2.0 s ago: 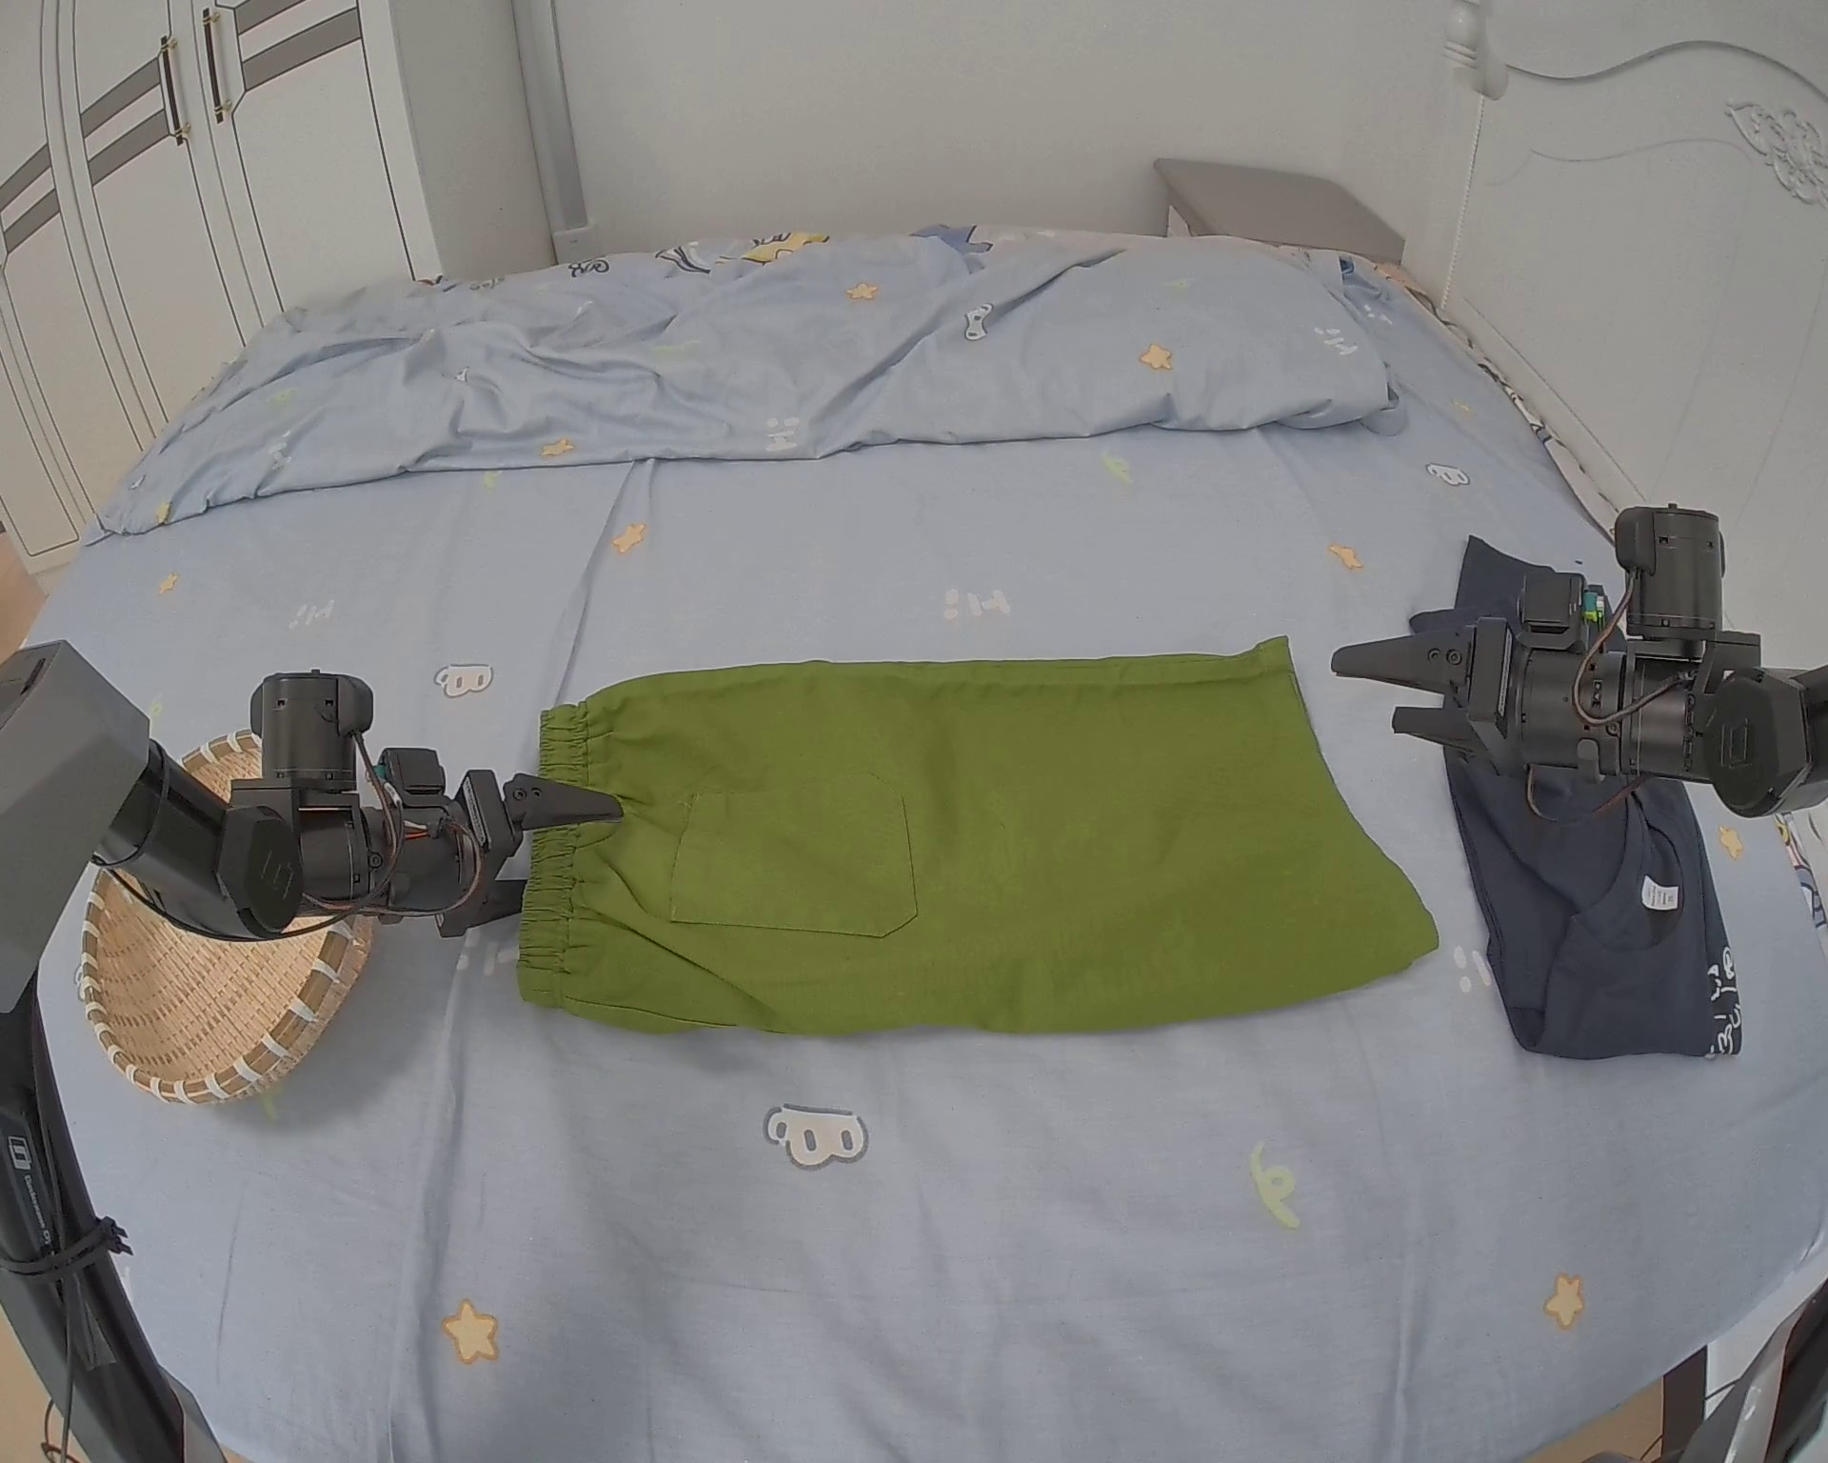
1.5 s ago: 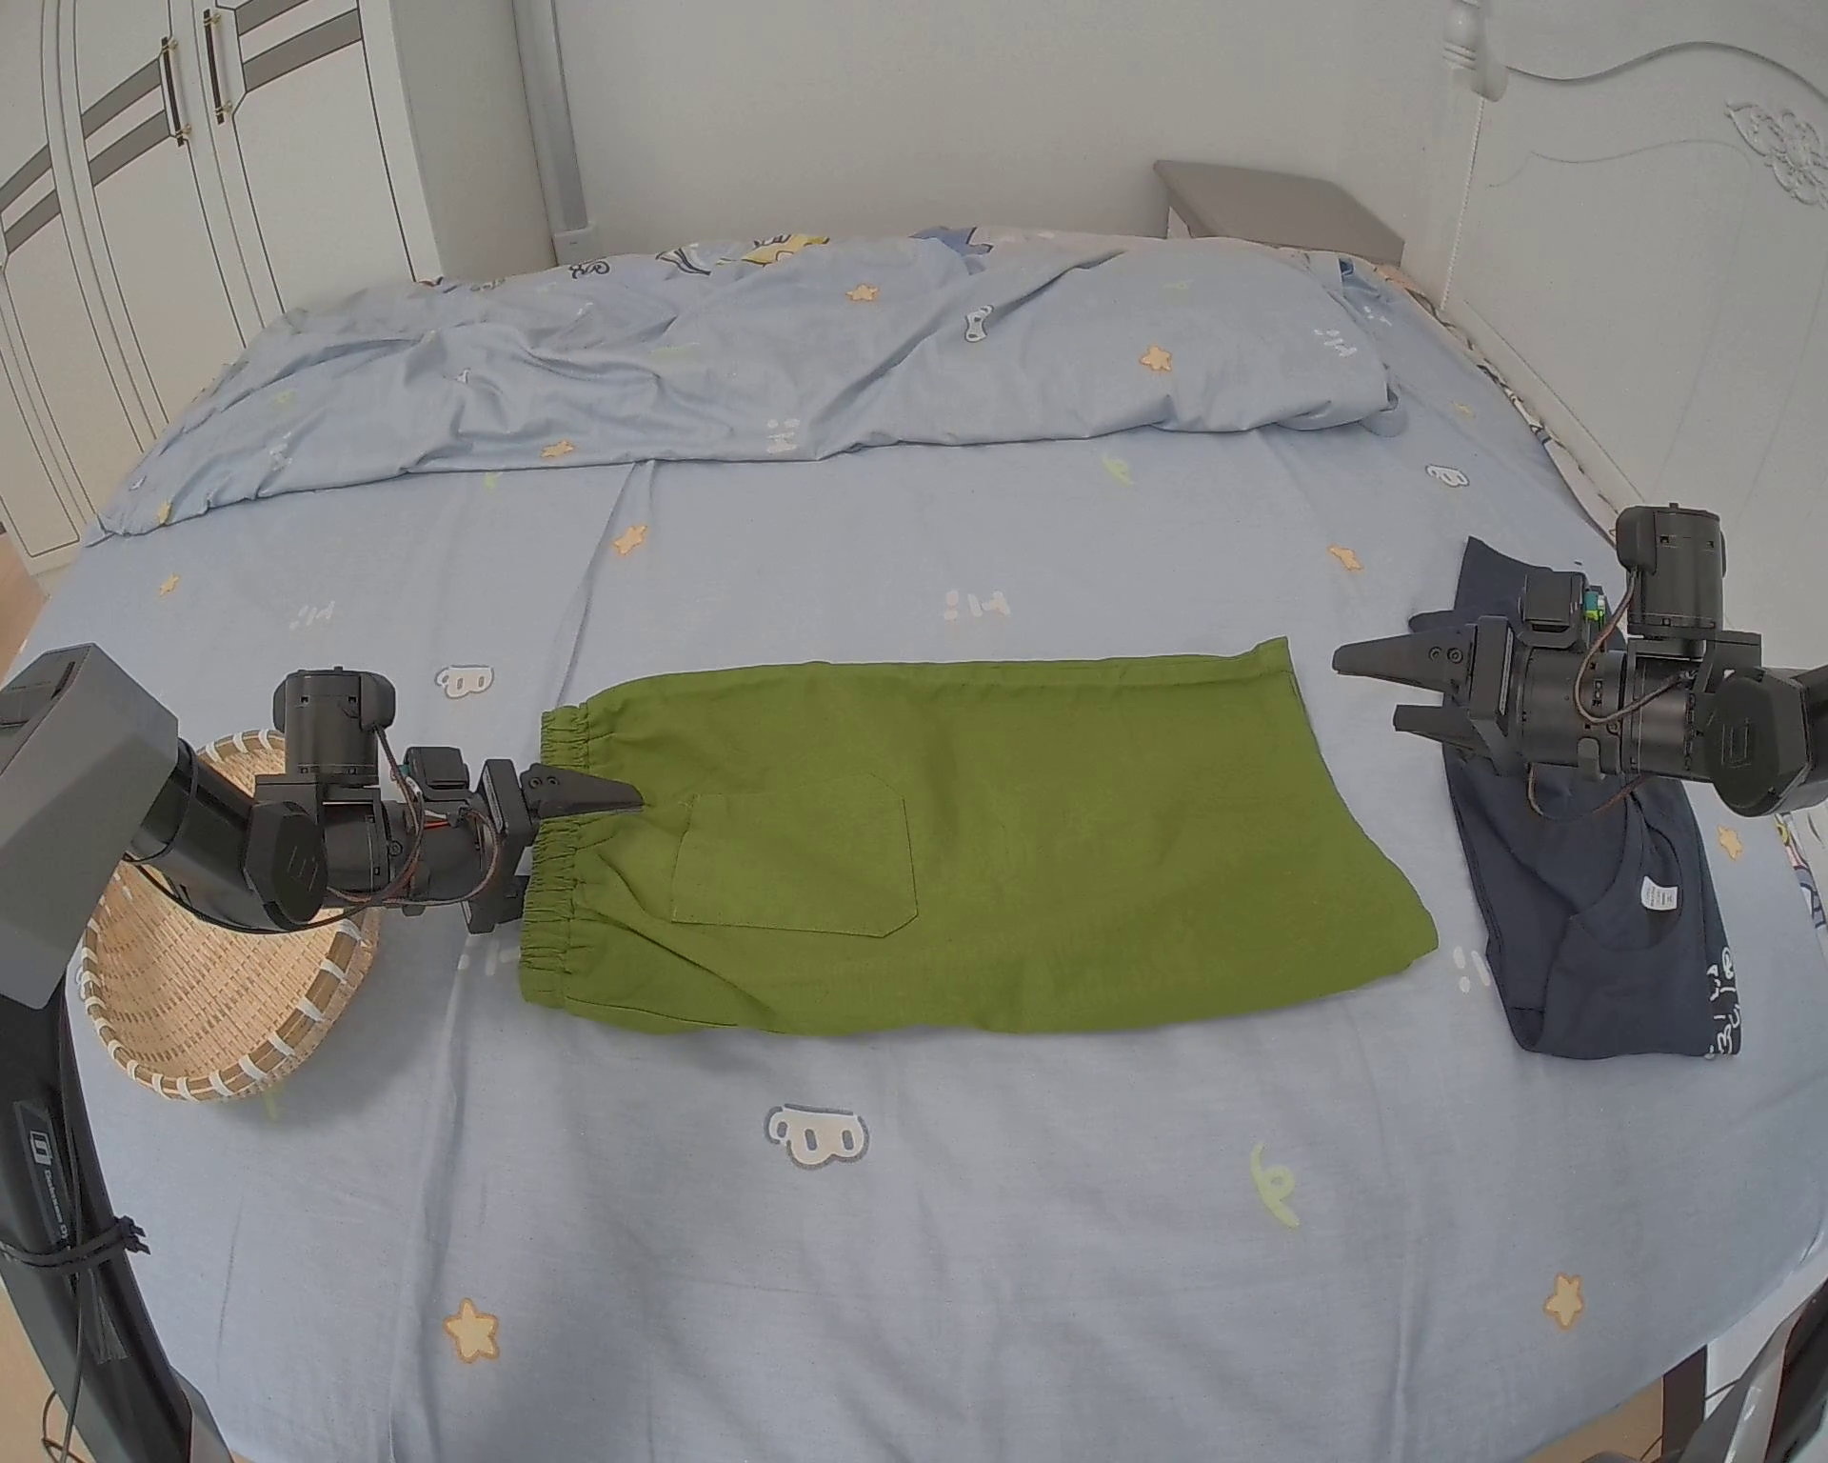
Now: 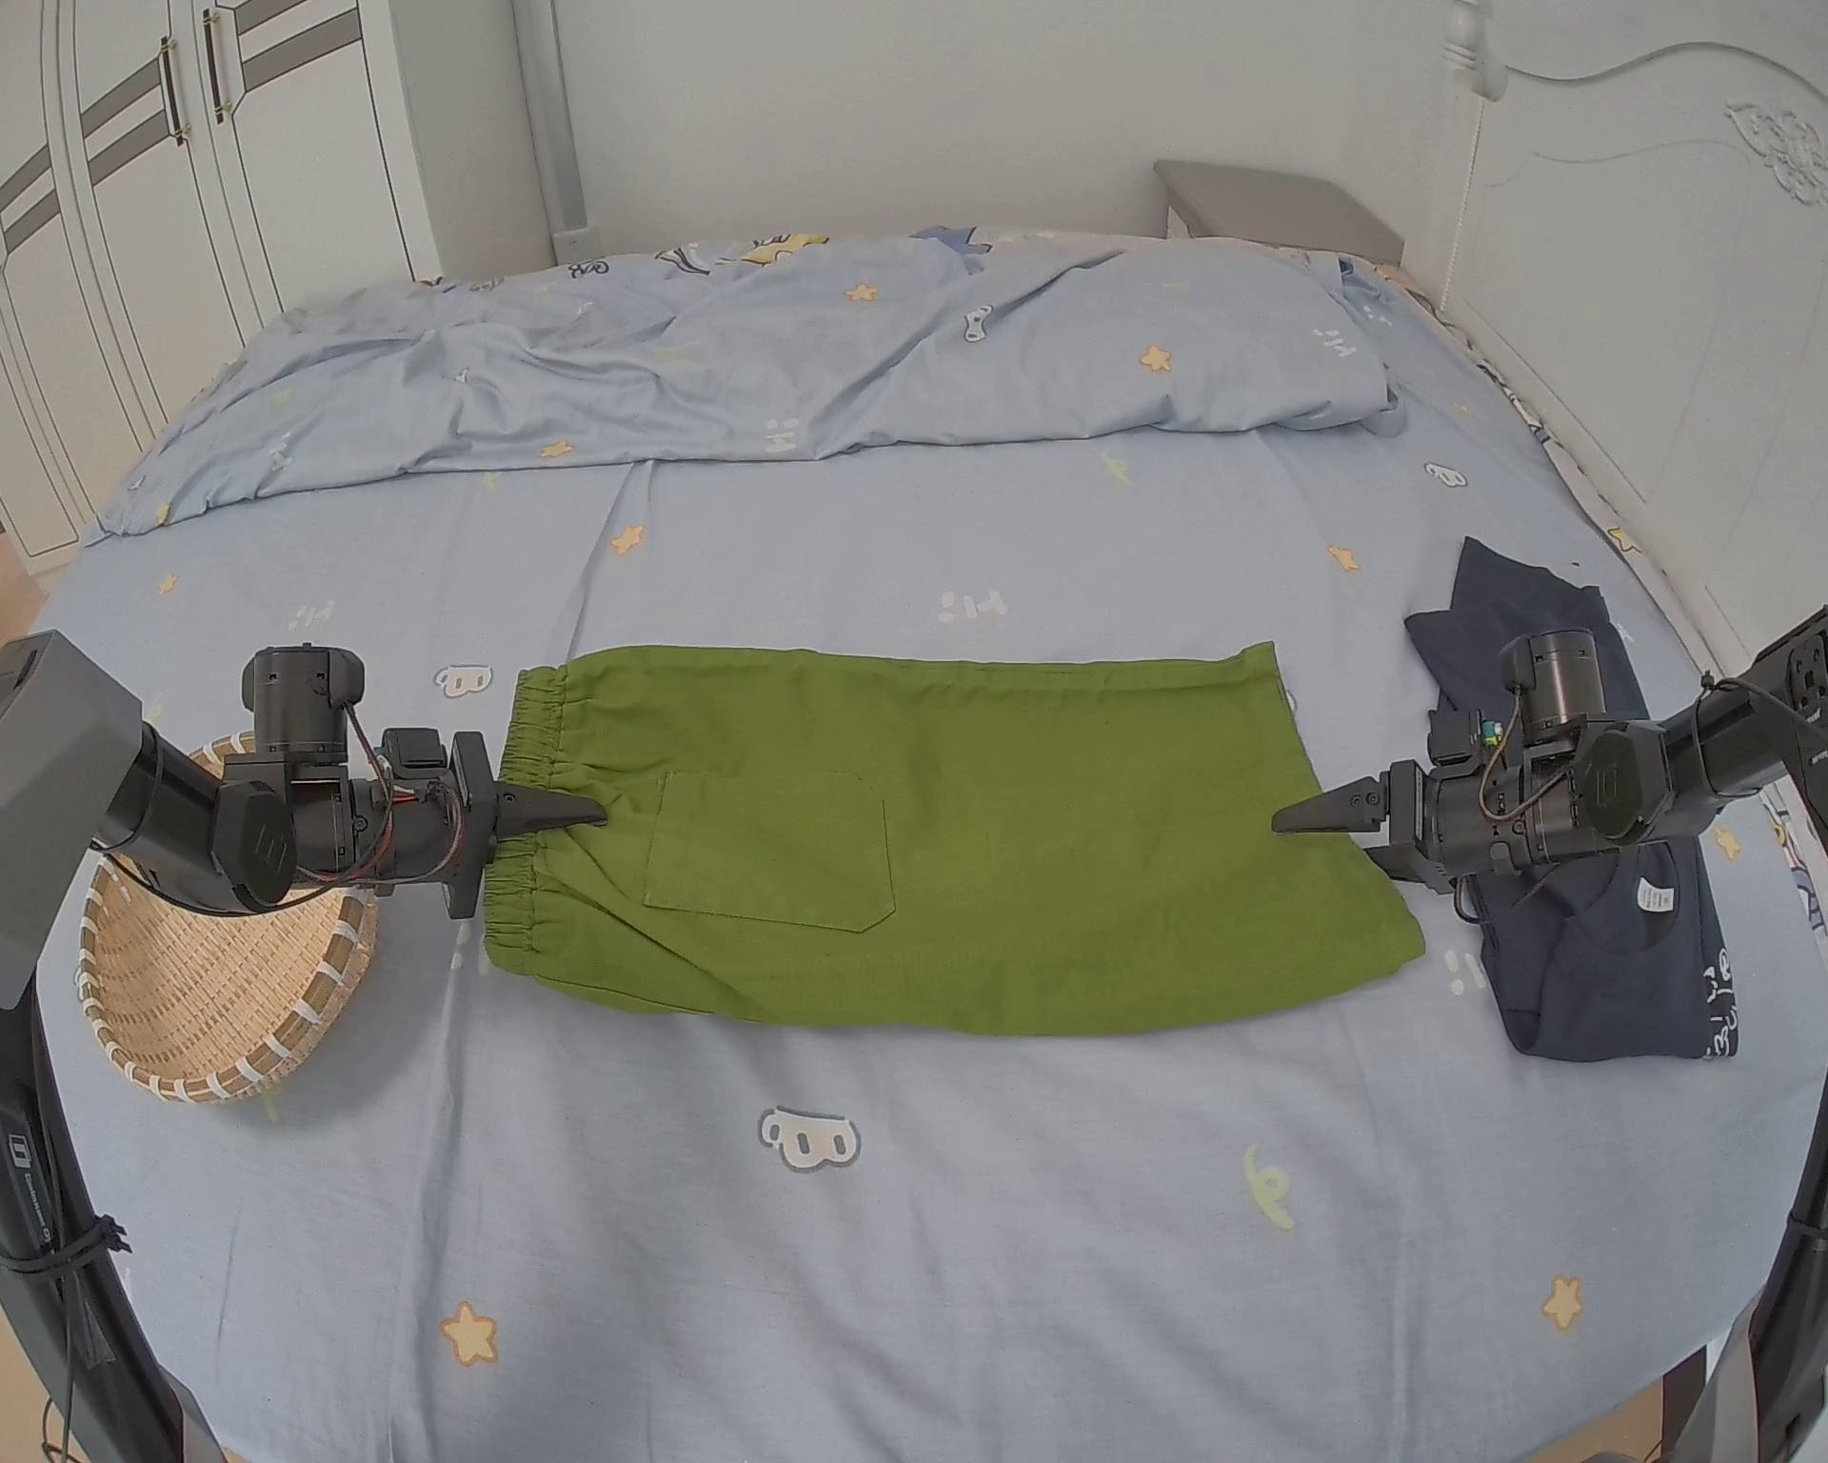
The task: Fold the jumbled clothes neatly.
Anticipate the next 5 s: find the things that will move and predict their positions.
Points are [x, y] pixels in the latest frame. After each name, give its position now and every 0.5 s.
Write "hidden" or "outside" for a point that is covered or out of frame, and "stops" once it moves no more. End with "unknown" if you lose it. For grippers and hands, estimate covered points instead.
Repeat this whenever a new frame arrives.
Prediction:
green shorts: [937, 837] [938, 837] [939, 837] [934, 887] [920, 1012] [905, 1137] [878, 1208] [830, 1198] [783, 1189] [843, 1169] [940, 1203]
robot's left gripper: [553, 817] [553, 817] [546, 814] [498, 860] [464, 1097] [445, 1187] [380, 1161] [249, 1070] [334, 1039] [555, 991] [876, 1101]
robot's right gripper: [1322, 866] [1311, 858] [1322, 849] [1380, 868] [1425, 1123] [1422, 1197] [1483, 1032] [1499, 905] [1502, 874] [1494, 873] [1486, 876]

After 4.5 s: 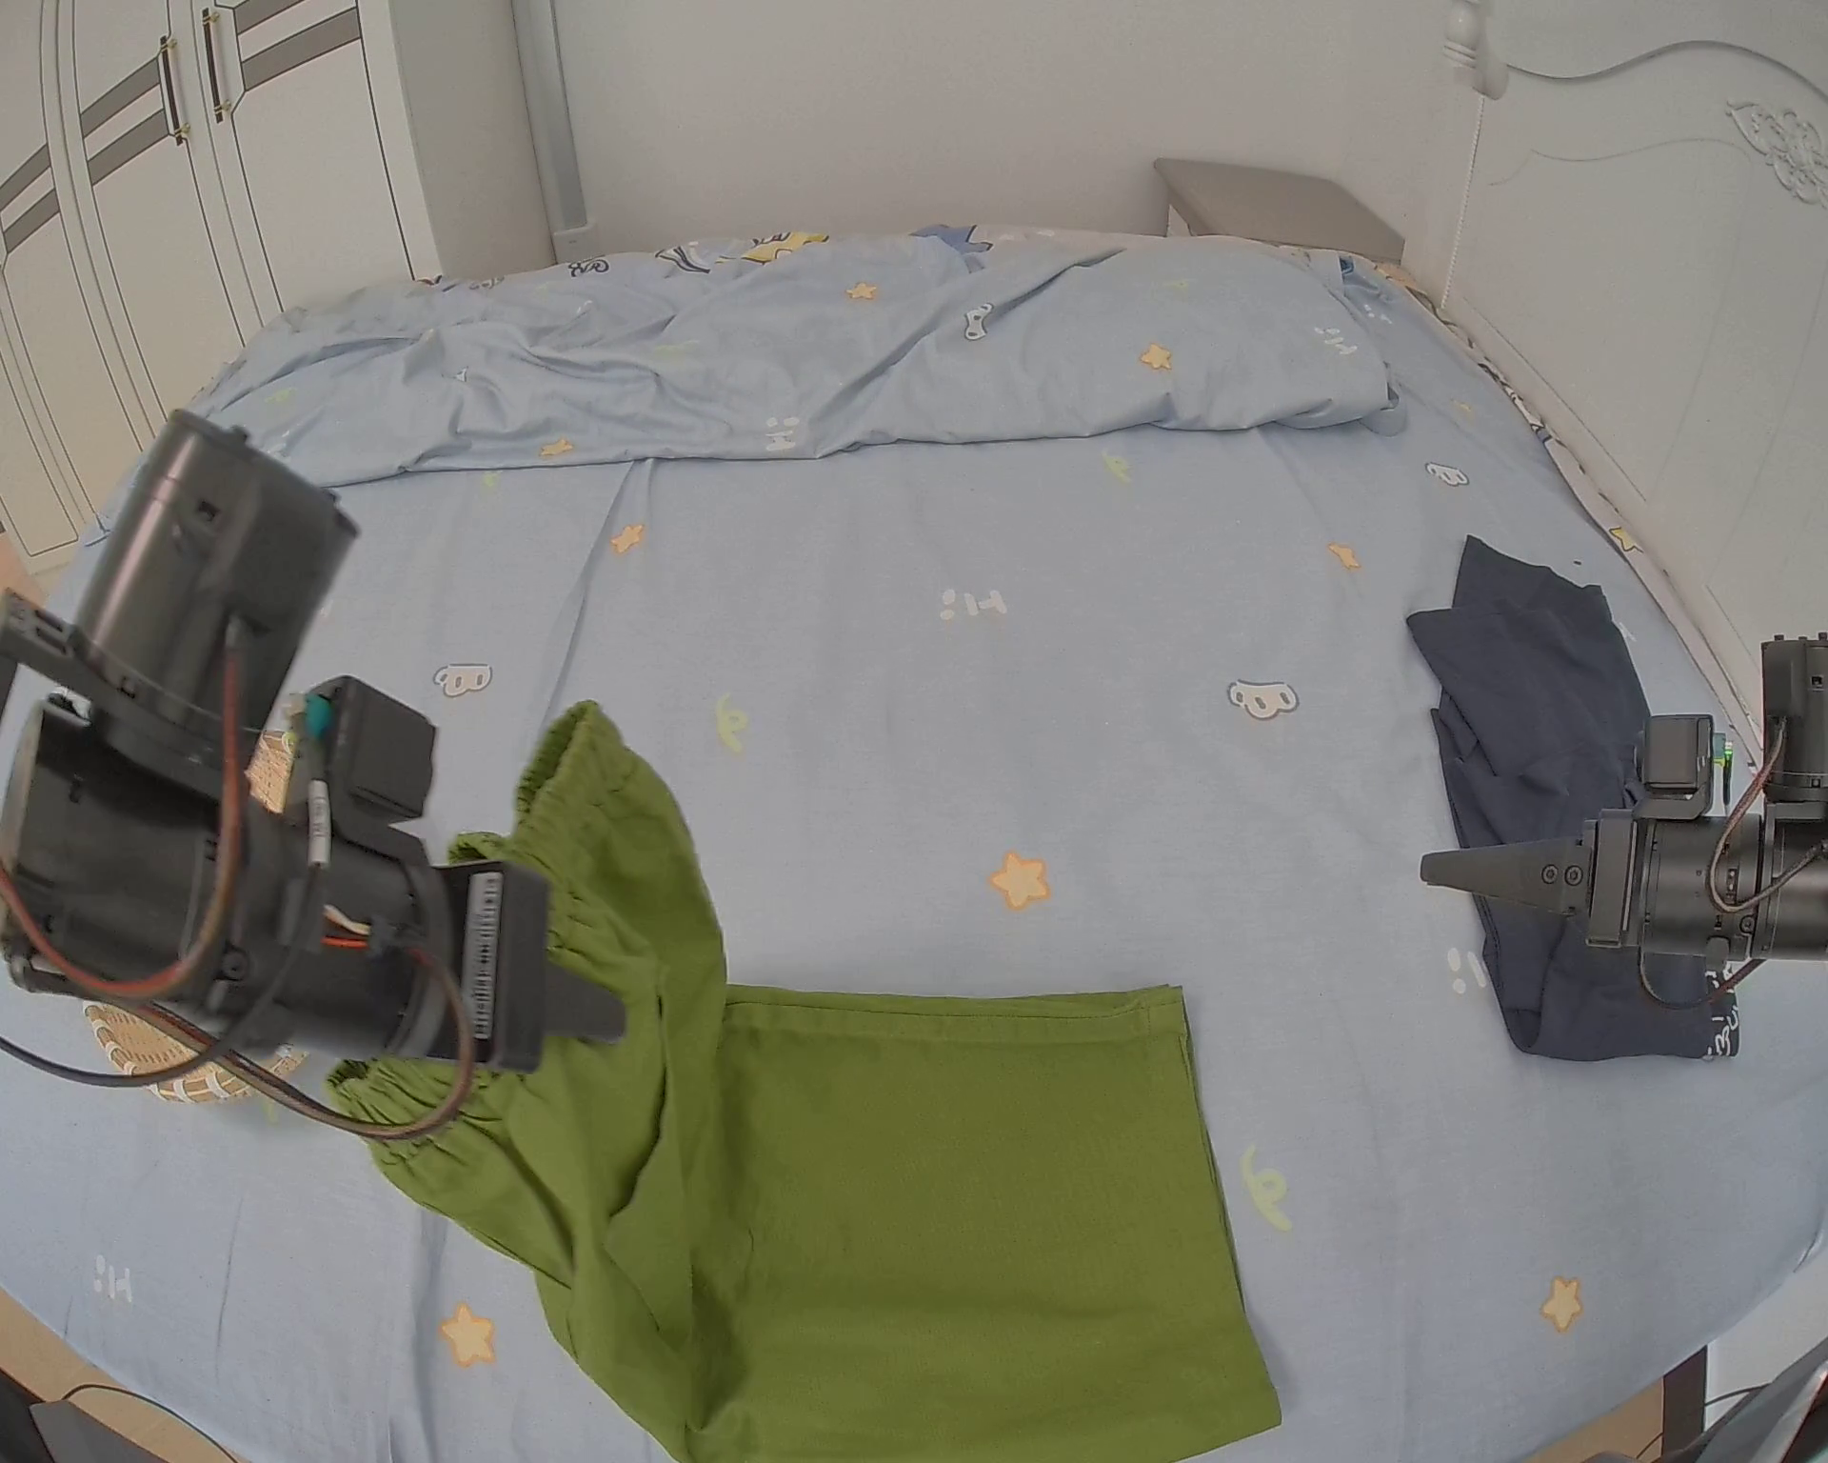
green shorts: [843, 1169] [940, 1203] [960, 1221] [965, 1232] [965, 1232] [965, 1232] [968, 1234] [968, 1234] [971, 1234] [985, 1229] [920, 1153]
robot's left gripper: [555, 991] [876, 1101] [1047, 1119] [1039, 1085] [622, 1079] [626, 1153] [659, 1184] [708, 1195] [765, 1213] [837, 1229] [808, 1115]
robot's right gripper: [1494, 873] [1486, 876] [1478, 883] [1477, 884] [1312, 1002] [1011, 1300] [1043, 1385] [1157, 1375] [1171, 1350] [1181, 1327] [1327, 1035]

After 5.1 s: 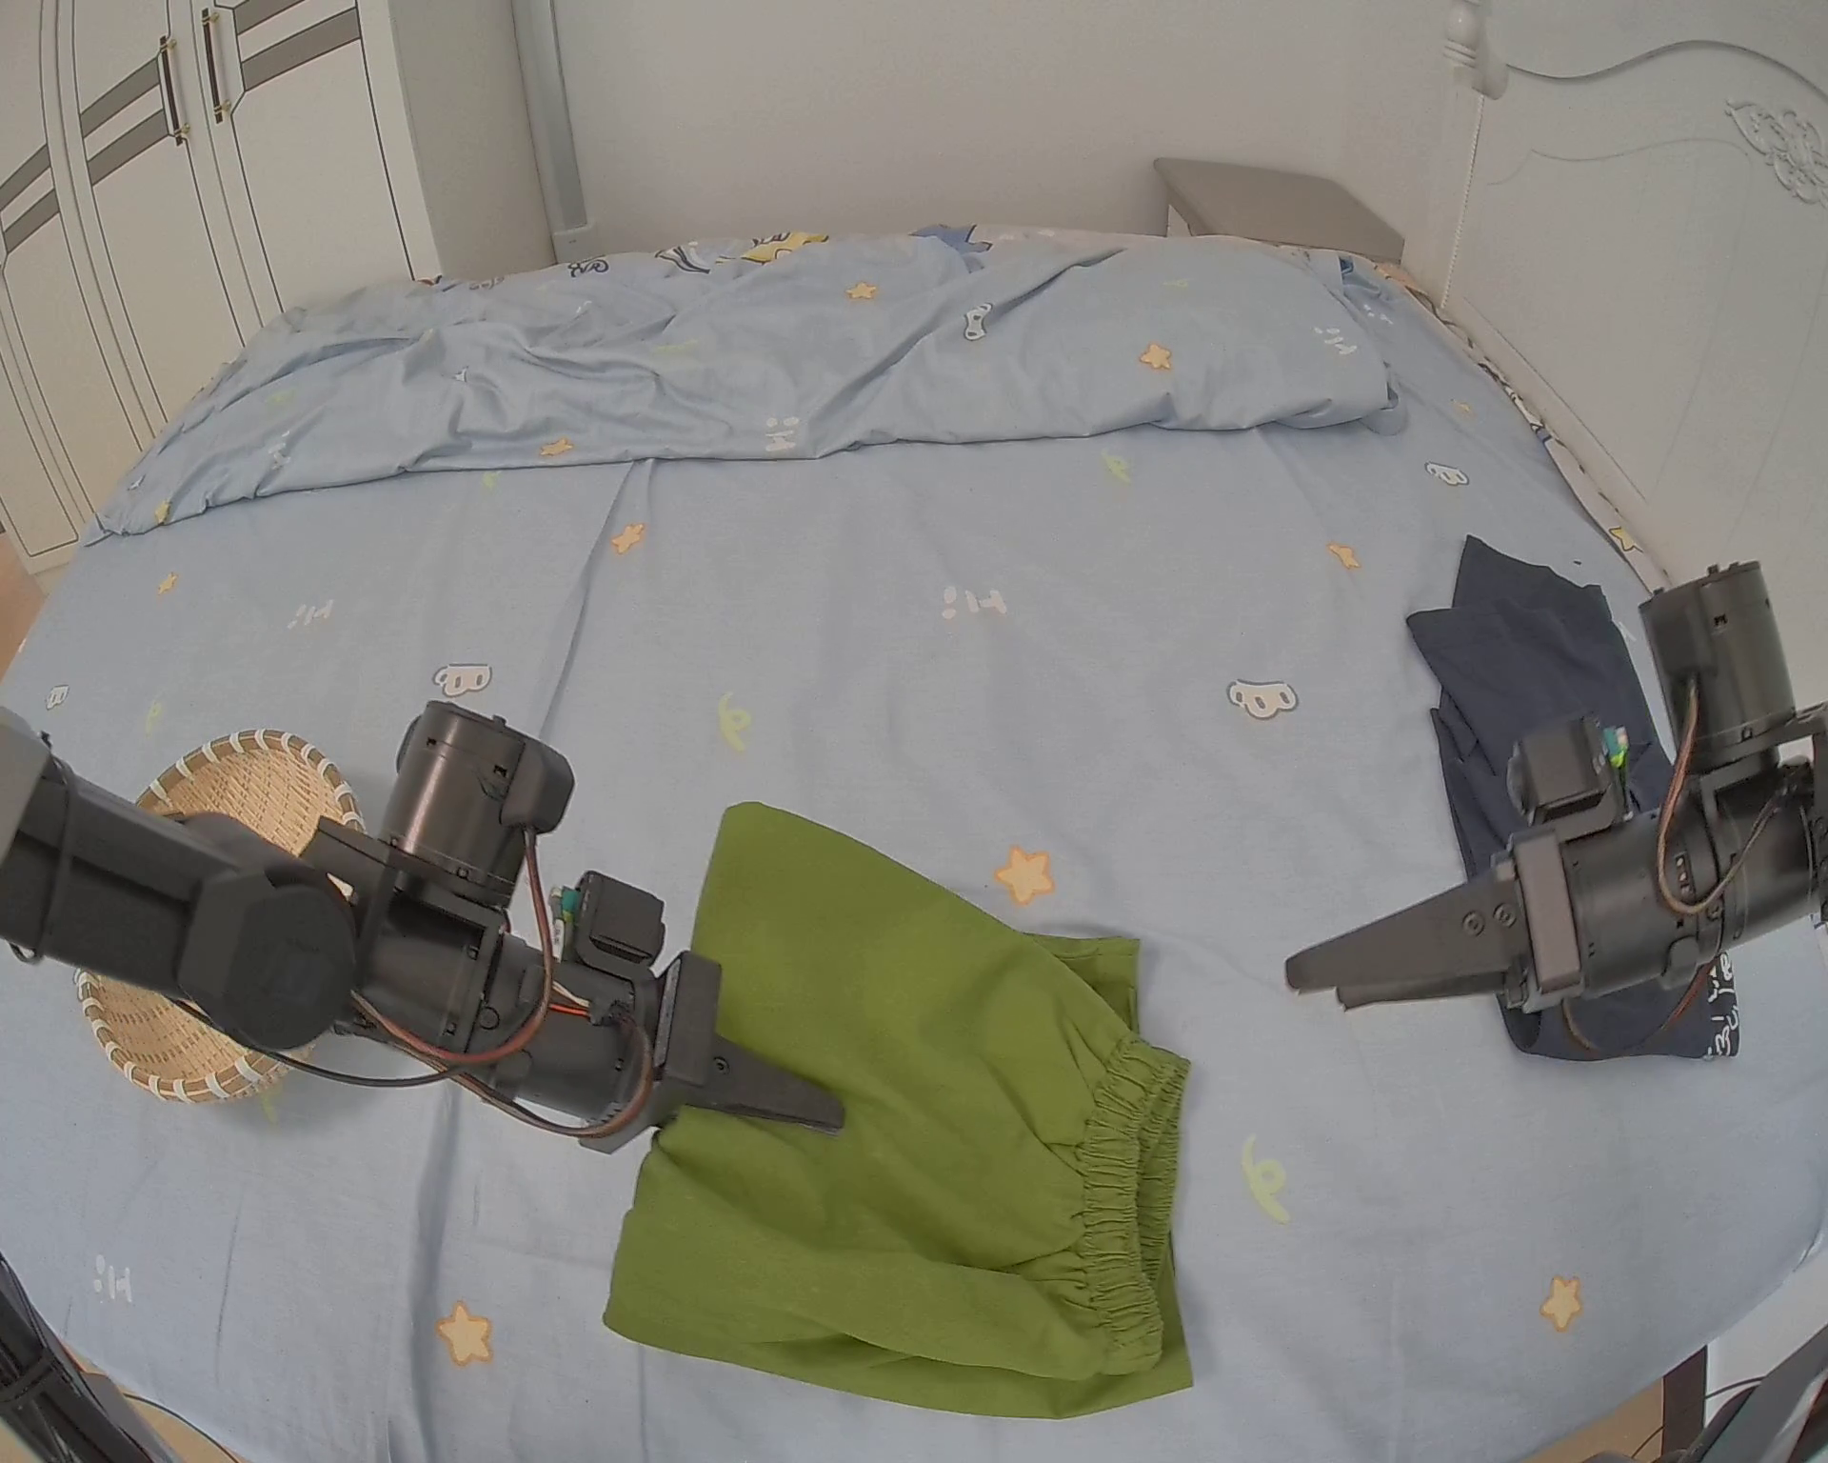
green shorts: [903, 1134] [761, 1041] [742, 1016] [735, 1005] [663, 878] [526, 724] [431, 807] [438, 890] [455, 917] [444, 915] [434, 914]
robot's left gripper: [779, 1092] [641, 970] [640, 944] [654, 955] [589, 771] [390, 604] [298, 719] [279, 885] [330, 978] [328, 976] [255, 869]
robot's right gripper: [1367, 971] [1428, 867] [1456, 838] [1479, 838] [1492, 834] [1493, 829] [1510, 822] [1508, 837] [1499, 854] [1493, 861] [1500, 870]

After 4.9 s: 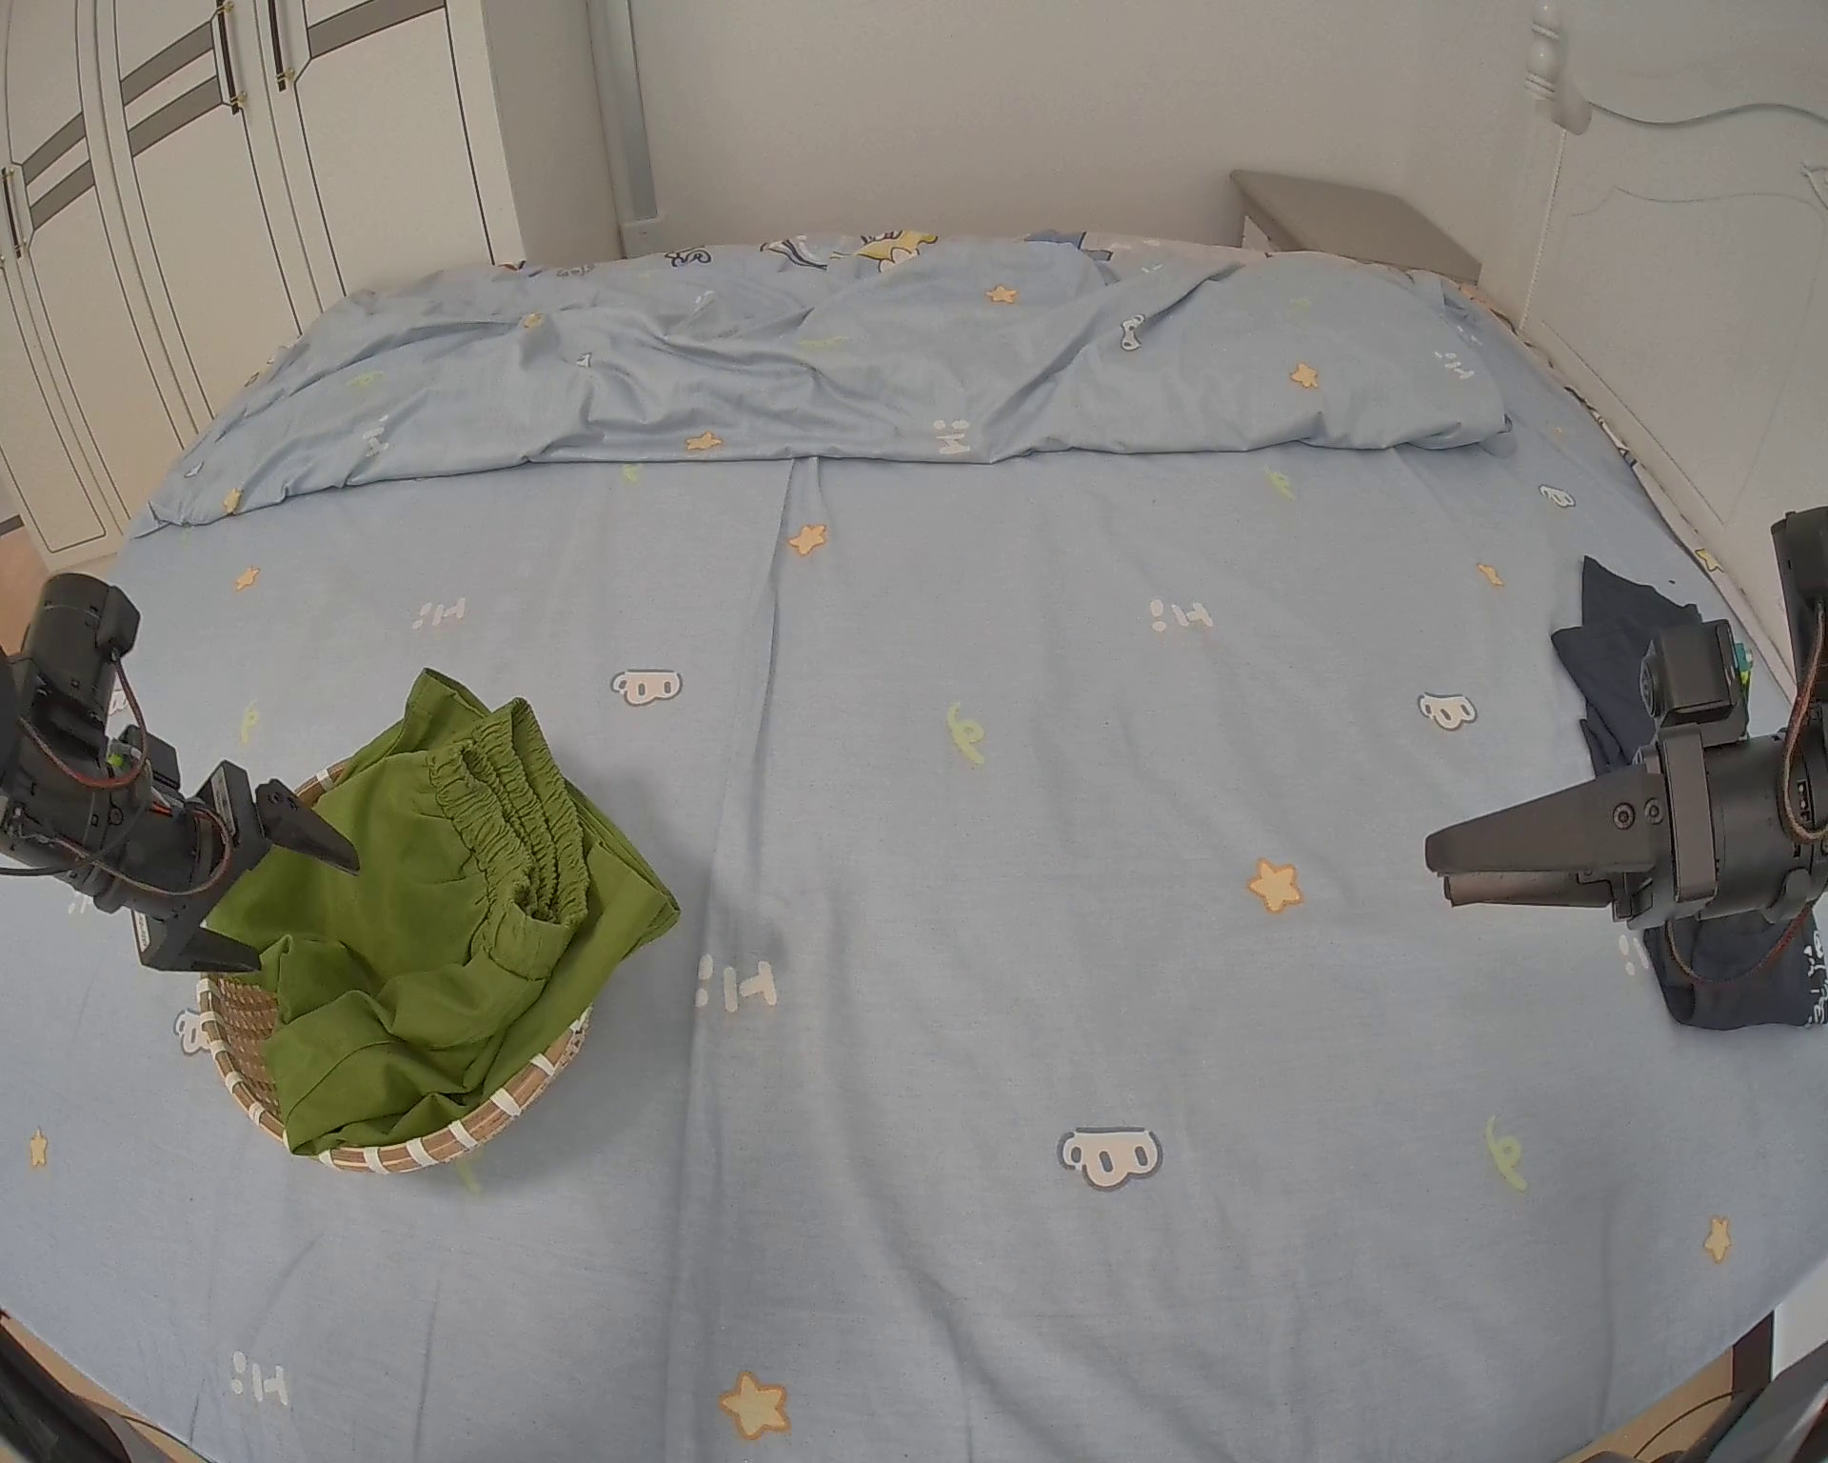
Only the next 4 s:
robot's left gripper: [270, 892] [159, 880] [30, 1194] [105, 1294] [149, 1314] [144, 1309] stops
robot's right gripper: [1493, 863] [1612, 1013] [1738, 1259] [1721, 1330] [1756, 1239] [1784, 1220] stops

